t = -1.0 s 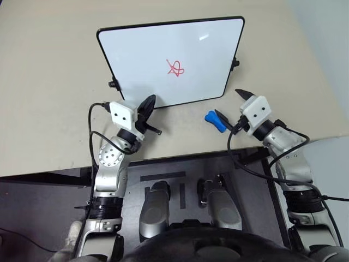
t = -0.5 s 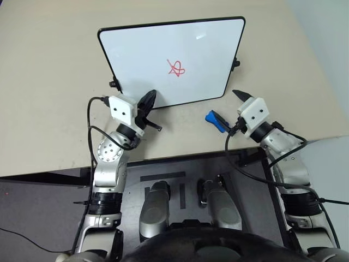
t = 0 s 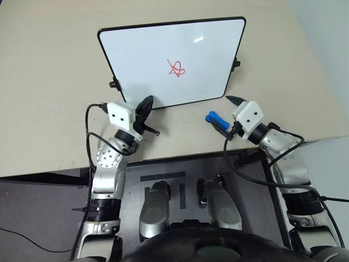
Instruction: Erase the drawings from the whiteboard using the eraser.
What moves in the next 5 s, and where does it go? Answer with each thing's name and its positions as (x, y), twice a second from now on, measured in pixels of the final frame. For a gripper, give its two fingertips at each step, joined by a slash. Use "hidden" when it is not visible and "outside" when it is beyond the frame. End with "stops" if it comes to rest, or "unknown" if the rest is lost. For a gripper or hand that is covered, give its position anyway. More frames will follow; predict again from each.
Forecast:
blue bone-shaped eraser: (216, 122) (216, 122) (219, 119) (218, 121) (193, 88) (183, 75) (179, 55) (181, 79) (180, 51) (171, 79) (180, 86)
right gripper: (226, 97)/(208, 117) (218, 113)/(203, 135) (217, 115)/(204, 135) (215, 118)/(212, 121) (190, 88)/(187, 92) (181, 75)/(179, 80) (176, 56)/(174, 62) (179, 80)/(177, 83) (176, 53)/(175, 58) (169, 80)/(167, 84) (177, 87)/(176, 91)

